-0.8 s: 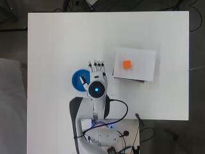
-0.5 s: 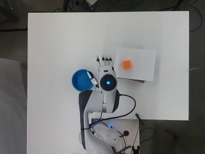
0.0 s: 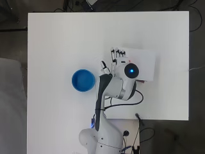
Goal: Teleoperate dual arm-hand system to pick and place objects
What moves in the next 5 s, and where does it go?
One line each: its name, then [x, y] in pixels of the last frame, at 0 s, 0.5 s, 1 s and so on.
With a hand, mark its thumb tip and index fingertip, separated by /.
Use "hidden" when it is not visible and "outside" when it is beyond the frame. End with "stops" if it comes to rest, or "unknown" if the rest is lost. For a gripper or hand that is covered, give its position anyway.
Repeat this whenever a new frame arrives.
orange cube: [127, 64] hidden hidden [125, 64] [121, 62] hidden hidden hidden hidden hidden [82, 73]
blue bowl: [83, 80] [83, 80] [83, 80] [83, 80] [83, 80] [83, 80] [83, 79] [83, 79] [82, 76] stops
five-fingered robot hand: [102, 61]/[112, 48] [109, 58]/[119, 47] [116, 57]/[125, 48] [117, 59]/[124, 52] [105, 60]/[109, 53] [88, 63]/[90, 55] [81, 70]/[82, 62] [74, 76]/[75, 69] [68, 78]/[73, 65] [65, 74]/[72, 55] [71, 69]/[81, 49]

